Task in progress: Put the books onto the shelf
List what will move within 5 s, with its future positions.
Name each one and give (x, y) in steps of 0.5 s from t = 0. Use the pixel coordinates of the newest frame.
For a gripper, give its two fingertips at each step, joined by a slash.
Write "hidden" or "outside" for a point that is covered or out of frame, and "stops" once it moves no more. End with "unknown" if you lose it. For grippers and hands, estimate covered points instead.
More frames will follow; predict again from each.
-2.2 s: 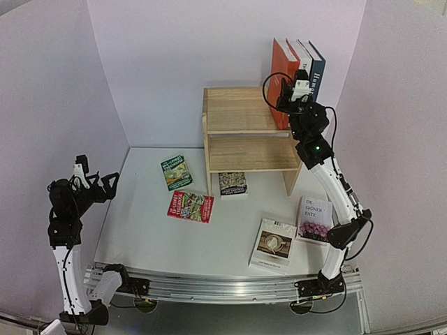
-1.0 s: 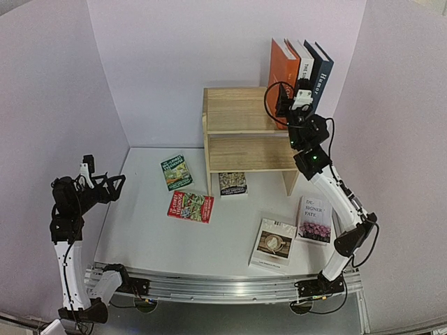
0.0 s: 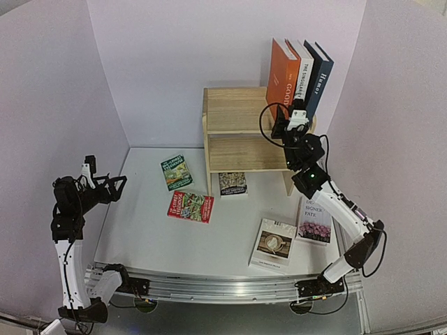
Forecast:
white Afternoon Tea book: (273, 245) (273, 245) (273, 245) (269, 243) (257, 240) (246, 236) (226, 234) (199, 234) (184, 227) (176, 217) (168, 207)
left gripper: (126, 177)/(110, 173) (137, 192)/(130, 188) (157, 202)/(153, 198) (170, 207)/(167, 204) (171, 206)/(167, 203) (172, 205)/(168, 201) (174, 209)/(170, 203) (177, 217)/(174, 207) (172, 214)/(169, 206) (163, 204)/(158, 202) (154, 195)/(148, 199)
right gripper: (278, 105)/(297, 105) (261, 122)/(277, 120) (250, 172)/(258, 170) (246, 207)/(249, 206) (251, 219)/(255, 219) (256, 231)/(260, 233) (242, 231)/(246, 235) (214, 225)/(219, 229) (196, 223)/(202, 221) (184, 224)/(192, 213) (172, 225)/(182, 205)

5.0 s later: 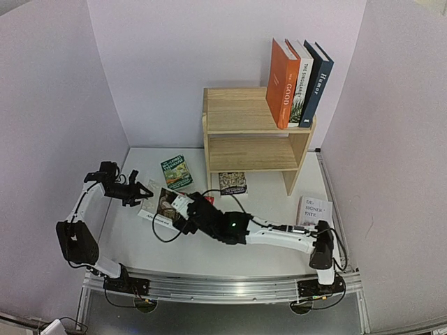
white Afternoon Tea book: (168, 207) (168, 205) (168, 203) (172, 200) (178, 175) (238, 87) (255, 89) (266, 89) stops
left gripper: (154, 195)/(148, 199) (152, 194)/(147, 201) (149, 193)/(145, 202) (149, 181)/(142, 200) (128, 143)/(124, 142) (131, 153)/(128, 151) (131, 155)/(129, 153) (132, 156)/(129, 154) stops
right gripper: (172, 225)/(182, 205) (168, 213)/(173, 210) (163, 201)/(163, 215) (167, 199)/(166, 212) (176, 182)/(184, 172) (236, 95)/(257, 91) (250, 91)/(268, 88) (259, 88)/(275, 86) (259, 90)/(277, 89) (262, 91)/(282, 92) (273, 116)/(289, 118)

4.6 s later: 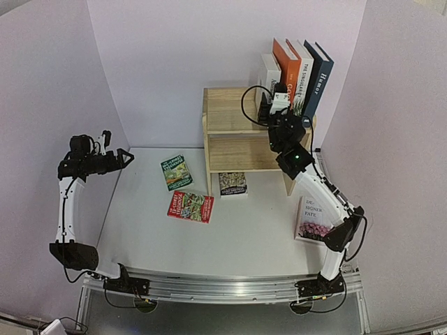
pink flower-cover book: (314, 221) (314, 221) (314, 221) (314, 221) (310, 218) (305, 215) (300, 215) (272, 229) (245, 236) (214, 233) (200, 229)
left gripper: (134, 158)/(131, 156) (135, 159)/(132, 157) (135, 160)/(133, 158) (136, 161)/(133, 159) (136, 162)/(134, 160) (137, 163)/(134, 161) (137, 163)/(134, 161) (143, 169)/(140, 167) (162, 191)/(158, 189) (172, 214)/(169, 204) (176, 223)/(177, 206)
right gripper: (263, 91)/(283, 92) (276, 125)/(292, 127) (289, 159)/(300, 162) (302, 193)/(309, 197) (308, 204)/(313, 208) (313, 212)/(317, 217) (313, 218)/(316, 223) (288, 228)/(291, 230) (255, 227)/(259, 229) (222, 222)/(228, 226) (205, 218)/(211, 223)

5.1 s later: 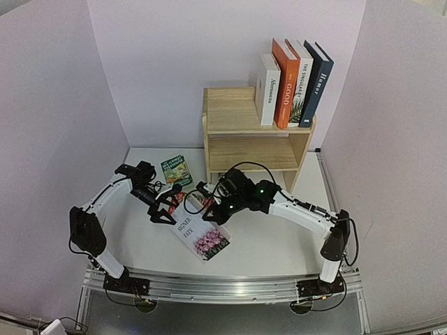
pink flower-cover book: (199, 228) (196, 228) (194, 225) (185, 214) (172, 206) (170, 205) (174, 203) (194, 147) (228, 92) (248, 86) (254, 87)
left gripper: (176, 223)/(178, 206) (178, 220)/(177, 205) (182, 217)/(176, 215) (172, 205)/(167, 207) (156, 199)/(152, 203) (153, 195)/(148, 206) (152, 186)/(147, 205) (130, 151)/(123, 156) (129, 157)/(126, 157) (131, 162)/(128, 160) (132, 163)/(129, 162)
right gripper: (203, 218)/(209, 222) (198, 216)/(205, 221) (197, 212)/(205, 218) (194, 201)/(201, 215) (174, 201)/(166, 227) (163, 208)/(162, 231) (164, 202)/(165, 217) (192, 145)/(200, 150) (228, 93)/(247, 89) (246, 86)/(263, 83) (250, 85)/(267, 84)

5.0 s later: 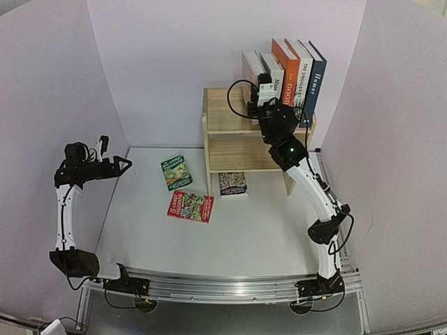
right gripper: (251, 85)/(267, 84) (252, 86)/(269, 84) (249, 89)/(267, 87) (253, 86)/(270, 86) (253, 87)/(270, 87) (249, 85)/(266, 85) (247, 86)/(264, 87) (245, 87)/(262, 89) (242, 93)/(260, 92) stops

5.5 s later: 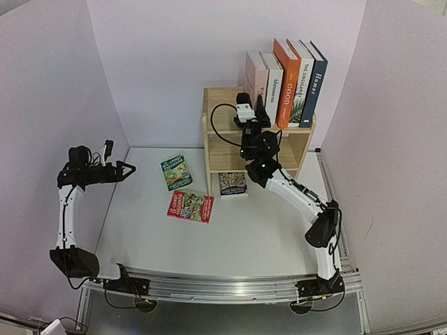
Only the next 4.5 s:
red Treehouse book: (191, 207) (191, 207) (192, 207) (198, 208) (204, 209) stops
left gripper: (135, 169)/(133, 167) (160, 194)/(157, 191) (177, 205)/(174, 201) (186, 206)/(182, 204) (190, 205)/(186, 207) (188, 207)/(185, 207) (188, 210)/(185, 211) stops
right gripper: (242, 96)/(260, 94) (225, 145)/(237, 137) (216, 205)/(221, 201) (216, 214)/(219, 208) (217, 213)/(221, 207) (214, 211)/(218, 206) (208, 226)/(213, 216) (204, 235)/(208, 223) (205, 213)/(202, 223) (204, 214)/(203, 222)

